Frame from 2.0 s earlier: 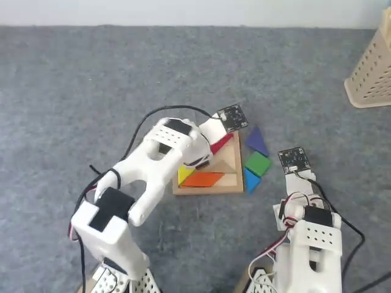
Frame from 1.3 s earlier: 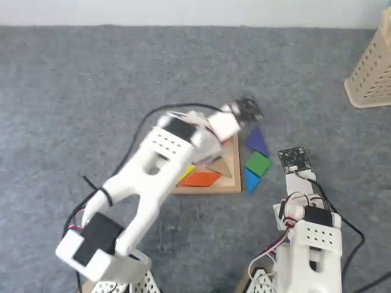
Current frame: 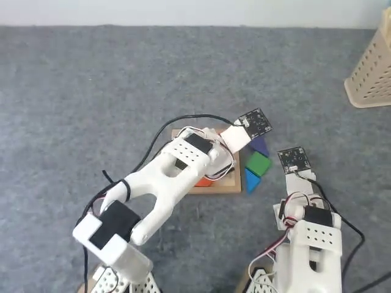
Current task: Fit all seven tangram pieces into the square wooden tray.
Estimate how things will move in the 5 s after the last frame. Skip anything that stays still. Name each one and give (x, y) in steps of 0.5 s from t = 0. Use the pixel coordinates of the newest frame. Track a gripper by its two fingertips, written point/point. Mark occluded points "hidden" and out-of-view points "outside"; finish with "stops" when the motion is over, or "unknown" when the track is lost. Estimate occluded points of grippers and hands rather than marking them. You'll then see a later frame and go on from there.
small tan triangle: (220, 167) (219, 167) hidden hidden (205, 167) hidden hidden (204, 167) stops
left gripper: (218, 164)/(230, 172) (218, 163)/(228, 170) (214, 162)/(221, 168) (210, 160)/(217, 167) (210, 157)/(216, 163) (208, 158)/(215, 164) (205, 158)/(212, 164) (195, 152)/(203, 156) (162, 141)/(174, 137) (129, 158)/(138, 155) (136, 179)/(143, 178)

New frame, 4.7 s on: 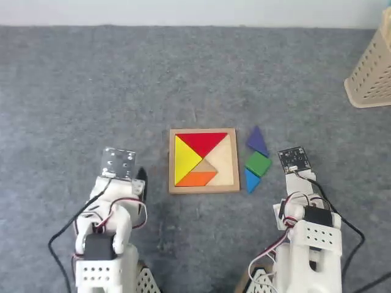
green square: (258, 164) (258, 164) (258, 164) (261, 167) (265, 169) (267, 168) (272, 168) (275, 167) (279, 164) stops
left gripper: (134, 169)/(142, 167) (137, 185)/(144, 185) stops
right gripper: (290, 206)/(297, 205) (292, 195)/(299, 194) (258, 159)/(265, 157) (253, 162)/(262, 161) (254, 167)/(264, 165) (257, 169)/(270, 165) (262, 169)/(275, 167) (266, 169)/(279, 169) (269, 159)/(287, 164) (271, 165)/(291, 159) (269, 168)/(286, 158)

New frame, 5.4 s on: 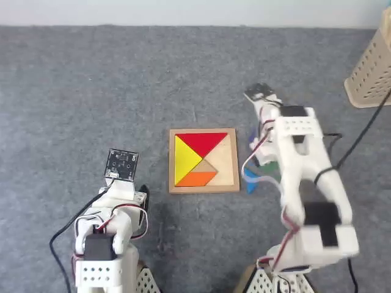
green square: (271, 162) (218, 154) (220, 158) stops
right gripper: (262, 166)/(279, 156) (210, 160)/(227, 148) (212, 164)/(229, 153) (209, 165)/(225, 153) (208, 165)/(225, 152) (213, 169)/(232, 156) (234, 166)/(252, 155) (255, 162)/(272, 155) (250, 163)/(267, 154) (245, 182)/(262, 172) (244, 188)/(262, 178)

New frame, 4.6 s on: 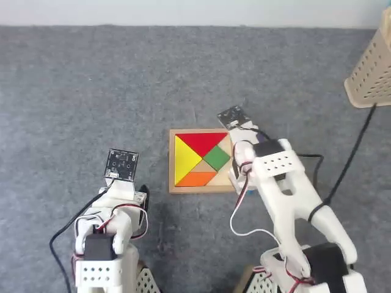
small blue triangle: (251, 181) hidden hidden (251, 181) (251, 181) (253, 182) (253, 181) hidden hidden (218, 159) hidden
right gripper: (244, 186)/(261, 176) (244, 189)/(262, 178) (244, 190)/(262, 179) (244, 187)/(260, 178) (245, 186)/(258, 178) (246, 185)/(259, 177) (243, 179)/(255, 171) (225, 156)/(237, 148) (220, 154)/(231, 146) (215, 152)/(225, 144) (222, 169)/(231, 161)

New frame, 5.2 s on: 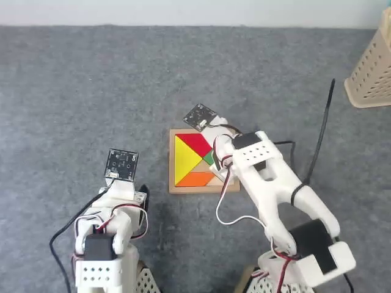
small blue triangle: hidden hidden hidden (244, 165) hidden hidden hidden (249, 167) (250, 172) stops
right gripper: (225, 178)/(234, 170) (222, 172)/(230, 164) (238, 171)/(246, 162) (243, 172)/(249, 159) (241, 176)/(246, 162) (240, 174)/(249, 161) (239, 171)/(253, 161) (239, 172)/(256, 164) (239, 171)/(256, 162) (238, 172)/(256, 164) (236, 176)/(255, 167)

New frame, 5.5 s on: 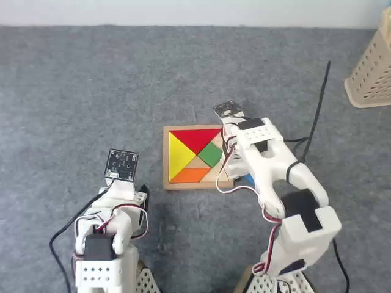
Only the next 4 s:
small blue triangle: (247, 175) (247, 176) (249, 175) (239, 163) (226, 148) (220, 143) stops
right gripper: (235, 179)/(254, 171) (238, 179)/(255, 171) (242, 176)/(256, 170) (232, 163)/(245, 157) (219, 148)/(231, 143) (212, 143)/(225, 138) (211, 143)/(226, 138) (217, 135)/(232, 130) (238, 136)/(255, 131)

